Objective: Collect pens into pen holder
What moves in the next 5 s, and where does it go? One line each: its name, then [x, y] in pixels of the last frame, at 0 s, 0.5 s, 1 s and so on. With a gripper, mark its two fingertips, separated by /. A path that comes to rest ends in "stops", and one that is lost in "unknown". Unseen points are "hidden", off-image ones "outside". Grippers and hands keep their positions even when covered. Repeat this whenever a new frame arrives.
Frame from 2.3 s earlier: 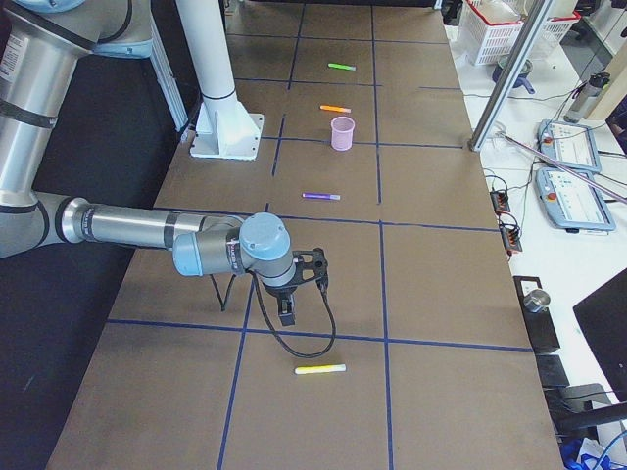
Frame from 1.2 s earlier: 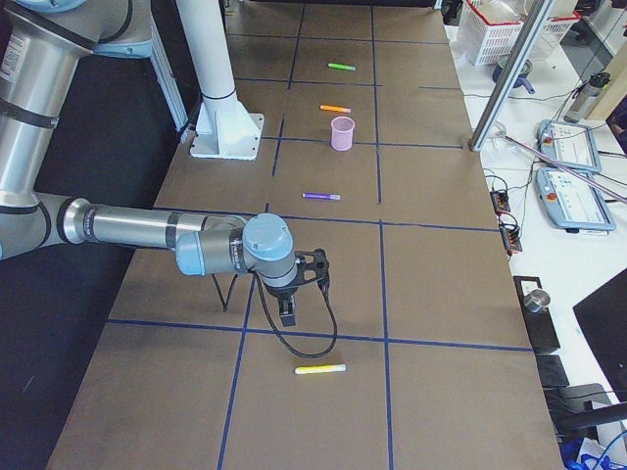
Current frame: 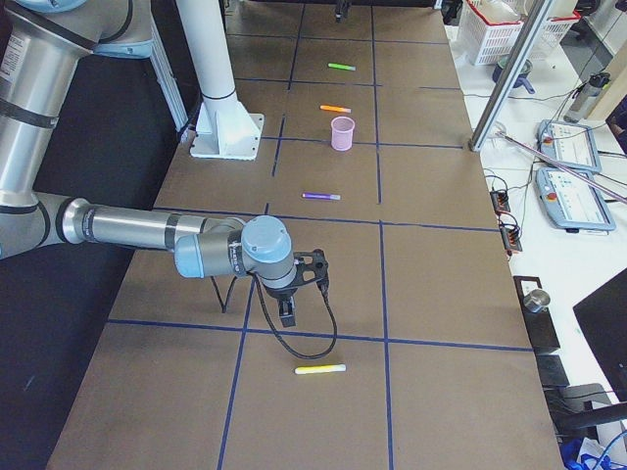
green highlighter pen: [342, 67] [342, 67] [342, 67] [342, 67] [342, 66] [343, 66] [347, 65] [353, 65] [352, 77] [354, 92] [355, 105]
robot's left gripper: [342, 24]/[336, 29] [347, 51]/[342, 59] [348, 65]/[342, 73] [344, 70]/[340, 76] [343, 72]/[340, 76] [343, 73]/[342, 75] [350, 70]/[348, 72] [355, 69]/[353, 71] [352, 82]/[350, 83] [356, 95]/[354, 97] [357, 109]/[355, 111]

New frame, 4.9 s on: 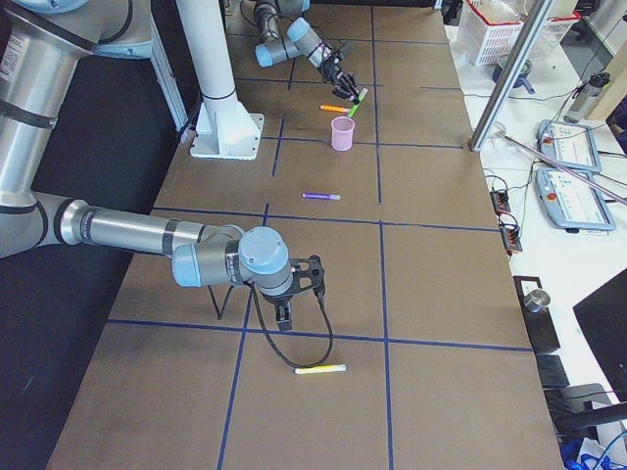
green highlighter pen: [358, 103] [350, 111] [344, 123] [342, 129] stops
robot's left gripper: [358, 105]/[357, 108] [351, 115]/[349, 117] [350, 112]/[343, 119] [351, 99]/[341, 109] [366, 86]/[357, 97] [370, 78]/[363, 87] [365, 70]/[360, 77] [362, 61]/[359, 69] [357, 57]/[354, 68] stops
robot's right gripper: [284, 287]/[288, 321] [283, 289]/[287, 323] [284, 289]/[287, 323] [287, 295]/[290, 329] [300, 320]/[302, 355] [311, 336]/[312, 372] [326, 345]/[328, 380] [328, 347]/[331, 381] [327, 353]/[330, 385] [325, 355]/[327, 383] [323, 363]/[324, 377]

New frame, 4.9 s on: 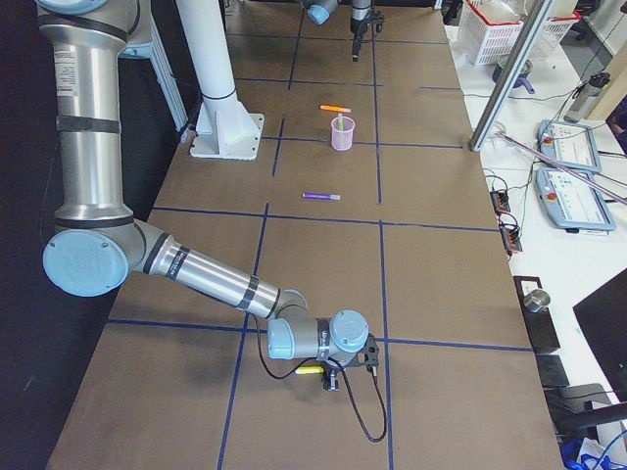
yellow highlighter pen: [320, 369] [324, 359] [327, 349] [338, 300] [349, 231] [351, 162] [347, 124] [343, 109] [345, 112] [345, 120] [343, 129]
robot's right gripper: [323, 361]/[325, 379] [324, 362]/[325, 372] [327, 356]/[327, 362] [347, 301]/[347, 307] [354, 223]/[355, 228] [357, 156]/[357, 161] [352, 118]/[352, 122] [344, 106]/[344, 110] [347, 109]/[347, 113] [351, 111]/[351, 115] [346, 94]/[347, 111]

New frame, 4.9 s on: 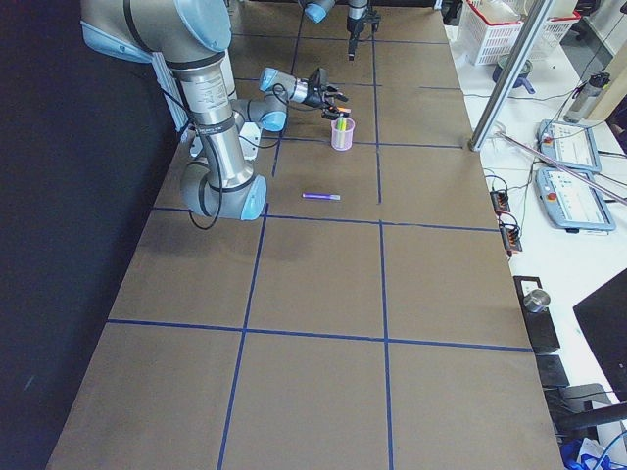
orange highlighter pen: [335, 109] [335, 109] [335, 109] [335, 109] [335, 109] [335, 109] [335, 109] [335, 109] [338, 103] [342, 98] [345, 97]
robot's left gripper: [352, 55]/[349, 66] [350, 63]/[346, 72] [340, 81]/[335, 91] [337, 96]/[334, 107] [337, 104]/[336, 115] [337, 108]/[336, 117] [337, 109]/[336, 118] [337, 112]/[336, 117] [337, 114]/[336, 116] [341, 107]/[340, 110] [350, 96]/[350, 98]
robot's right gripper: [348, 101]/[349, 115] [342, 88]/[345, 108] [339, 116]/[341, 137] [343, 149]/[341, 173] [338, 197]/[337, 223] [333, 227]/[334, 254] [325, 244]/[328, 272] [324, 246]/[327, 274] stops

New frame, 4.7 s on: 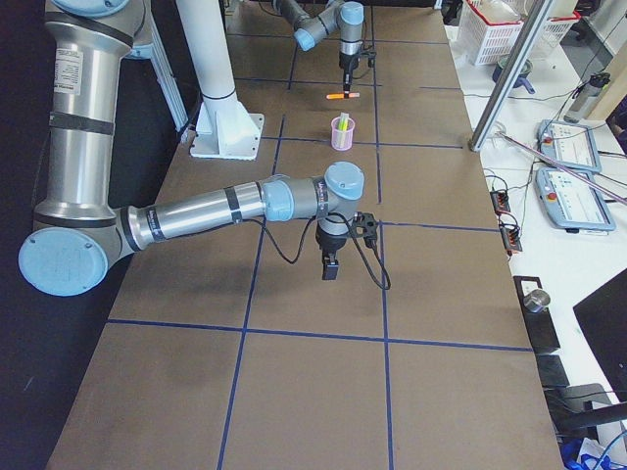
orange highlighter pen: [343, 96] [346, 98] [349, 103] [351, 112] [349, 121] [344, 129] stops
robot's left gripper: [345, 101]/[344, 103] [349, 100]/[348, 102] [352, 105]/[351, 107] [354, 117]/[353, 119] [353, 113]/[350, 120] [359, 99]/[354, 106] [362, 87]/[357, 93] [356, 74]/[352, 80] [351, 66]/[347, 72] stops
robot's right gripper: [323, 250]/[326, 278] [323, 250]/[326, 278] [323, 250]/[326, 278] [323, 250]/[326, 278] [324, 249]/[326, 277] [324, 246]/[326, 274] [326, 219]/[326, 244] [330, 182]/[326, 203] [330, 172]/[324, 191] [326, 186]/[321, 202] [328, 189]/[324, 201]

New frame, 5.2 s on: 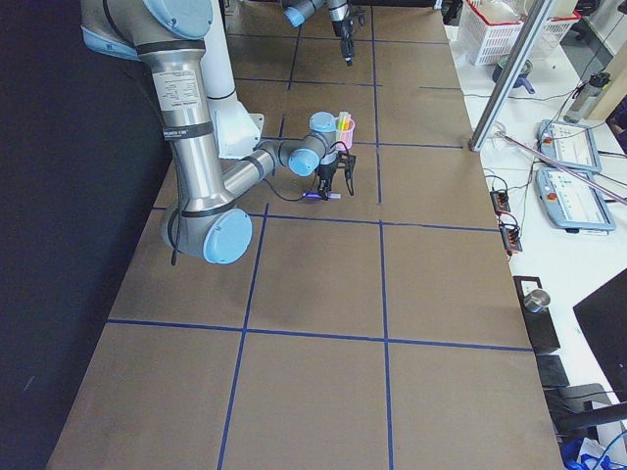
purple highlighter pen: [321, 196] [328, 178] [334, 161] [340, 143] [342, 117] [349, 108] [353, 109] [351, 116] [343, 129] stops
robot's left gripper: [351, 63]/[349, 71] [351, 62]/[349, 70] [351, 61]/[349, 70] [353, 52]/[349, 62] [352, 40]/[345, 51] [347, 34]/[341, 44] [346, 34]/[339, 44] [346, 34]/[340, 44] [346, 34]/[340, 44] [347, 31]/[341, 42] [350, 25]/[343, 34]
robot's right gripper: [328, 191]/[325, 200] [328, 193]/[327, 196] [331, 184]/[330, 188] [344, 144]/[343, 148] [347, 116]/[346, 119] [351, 104]/[351, 107] [359, 108]/[358, 111] [356, 110]/[355, 113] [351, 105]/[350, 116] [348, 106]/[347, 124] [359, 130]/[358, 150]

